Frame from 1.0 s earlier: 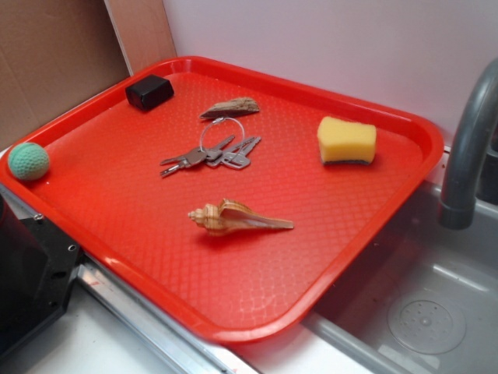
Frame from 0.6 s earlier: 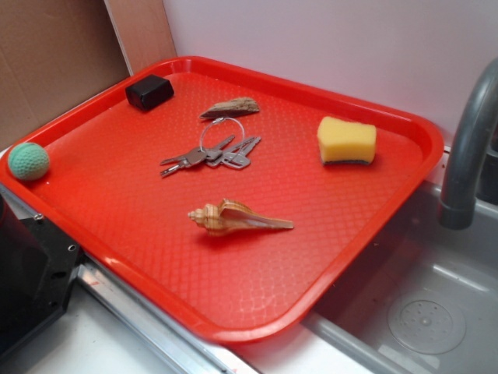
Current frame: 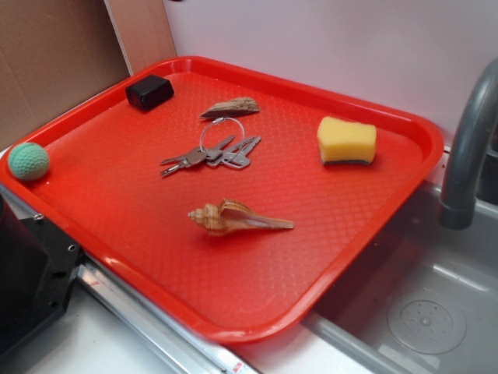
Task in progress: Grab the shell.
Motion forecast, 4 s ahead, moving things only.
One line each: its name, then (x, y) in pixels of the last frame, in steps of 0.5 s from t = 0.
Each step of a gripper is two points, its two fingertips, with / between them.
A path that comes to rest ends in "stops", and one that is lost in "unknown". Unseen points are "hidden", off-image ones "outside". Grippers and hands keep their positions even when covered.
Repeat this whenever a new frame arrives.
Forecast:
tan spiral seashell: (233, 219) (233, 219) (233, 219) (233, 219) (233, 219) (233, 218) (233, 211) (226, 190) (191, 89)
robot's right gripper: outside (208, 67)/(200, 111) (193, 98)/(182, 145) (214, 91)/(205, 139) (221, 157)/(213, 205) (224, 185)/(220, 232) (232, 191)/(232, 236) (222, 195)/(223, 227) (177, 93)/(192, 116)

